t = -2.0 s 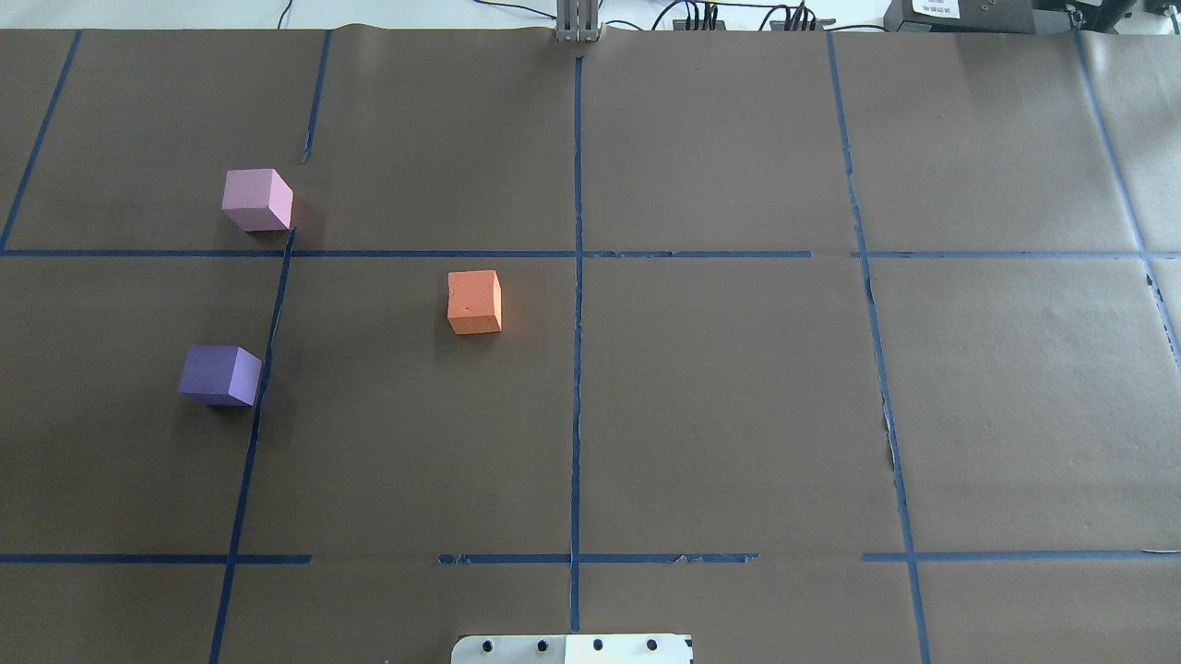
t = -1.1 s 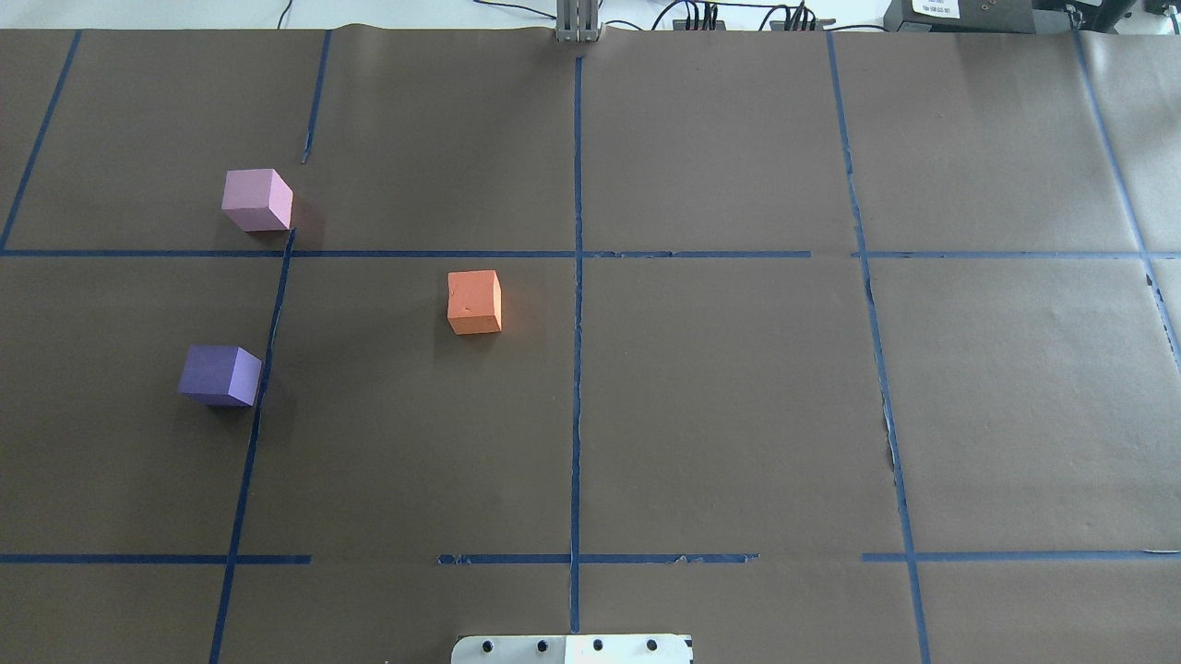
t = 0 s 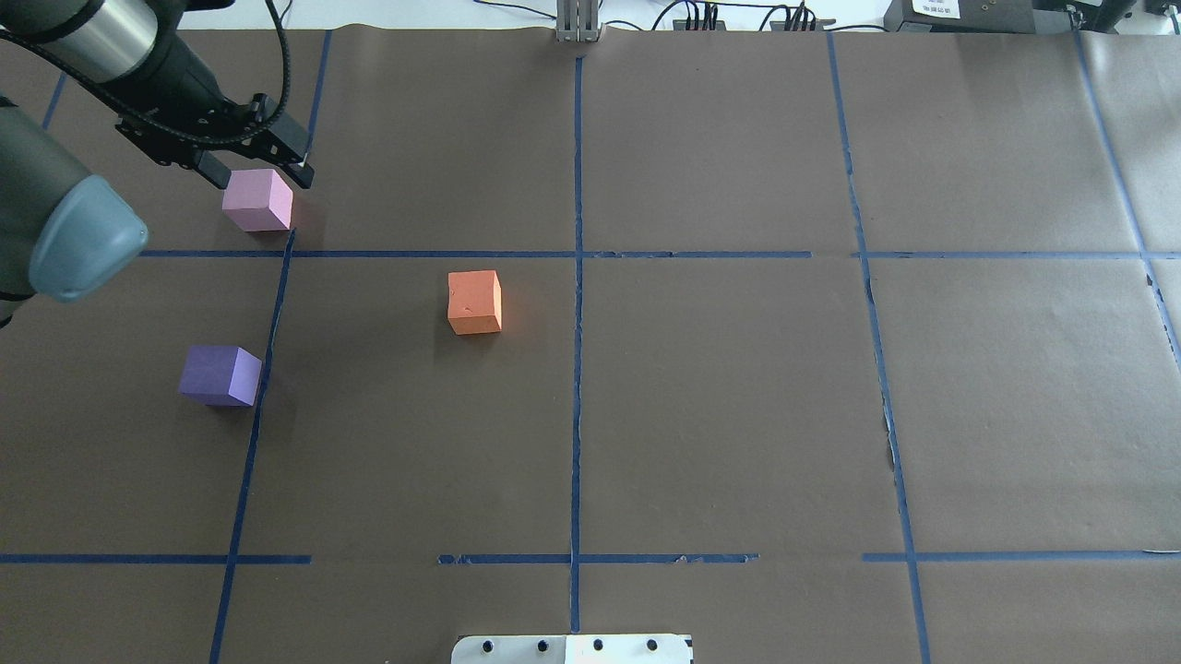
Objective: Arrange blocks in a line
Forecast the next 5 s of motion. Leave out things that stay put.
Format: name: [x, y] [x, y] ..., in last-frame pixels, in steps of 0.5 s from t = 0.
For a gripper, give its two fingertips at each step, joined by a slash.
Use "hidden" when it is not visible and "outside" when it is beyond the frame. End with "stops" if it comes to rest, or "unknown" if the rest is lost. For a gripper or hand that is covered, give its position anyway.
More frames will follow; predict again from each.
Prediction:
orange block: [474, 303] [474, 303] [474, 303] [474, 303] [474, 303] [474, 303] [474, 303] [446, 297] [392, 288] [338, 277] [297, 261]
robot's left gripper: [231, 181]/[307, 182] [279, 186]/[357, 188] [379, 238]/[455, 240] [411, 268]/[483, 268] [429, 285]/[498, 283] [442, 300]/[509, 298] [449, 306]/[510, 304] [456, 296]/[498, 295] [432, 271]/[473, 271] [317, 273]/[362, 273] [284, 254]/[326, 255]

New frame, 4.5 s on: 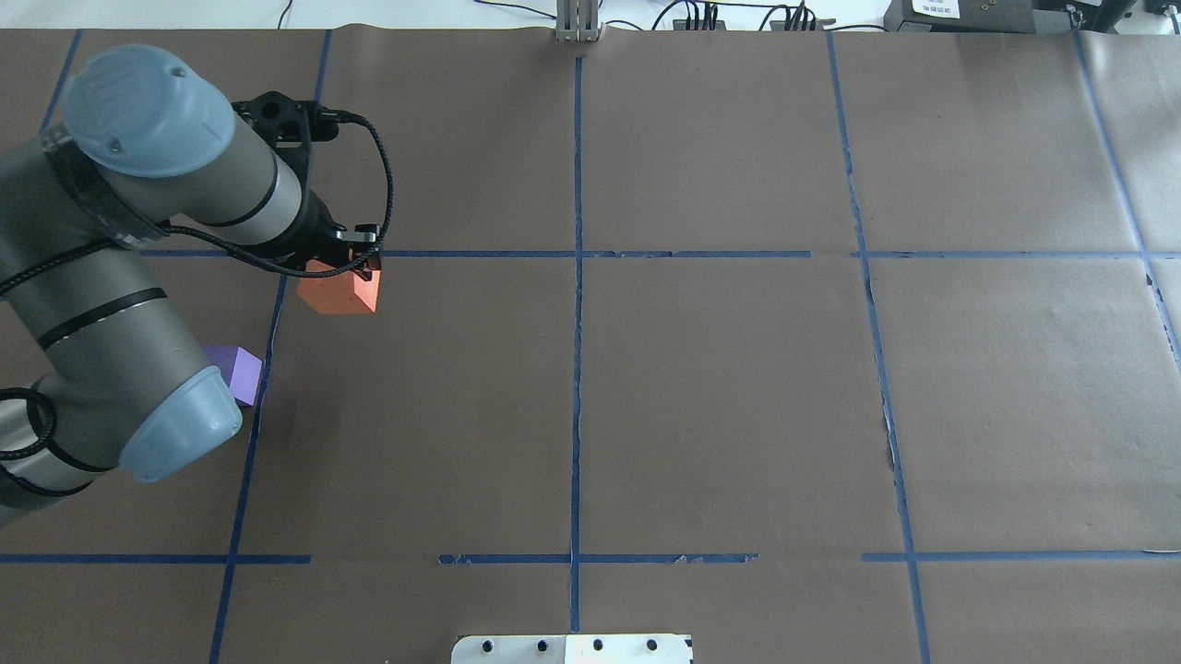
orange block: [341, 278] [299, 261] [278, 256] [256, 255] [240, 265] [232, 279] [235, 283] [242, 289] stops
robot's left gripper: [326, 275]/[370, 275] [285, 255]/[327, 255] [268, 254]/[309, 256] [240, 252]/[279, 255] [224, 264]/[263, 267] [217, 277]/[255, 279] [219, 282]/[257, 282] [218, 283]/[260, 284] [205, 276]/[272, 279] [186, 225]/[256, 229] [54, 128]/[127, 153]

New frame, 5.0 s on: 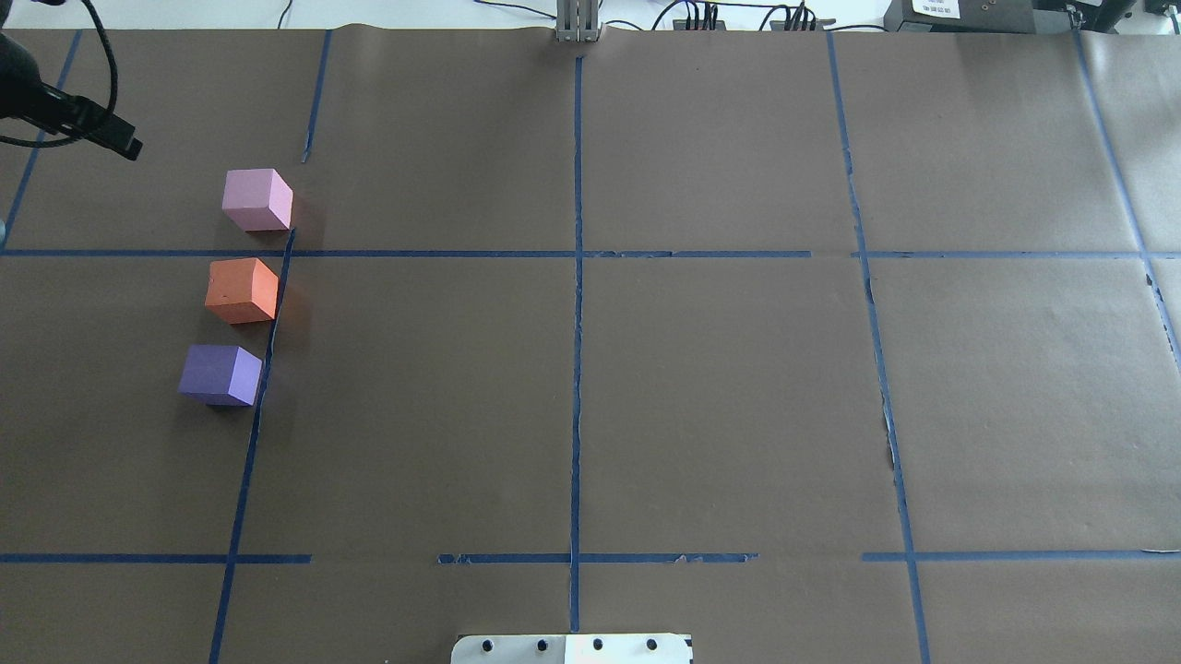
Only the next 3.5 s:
robot's left gripper: [54, 128]/[127, 153] outside outside outside outside outside stops

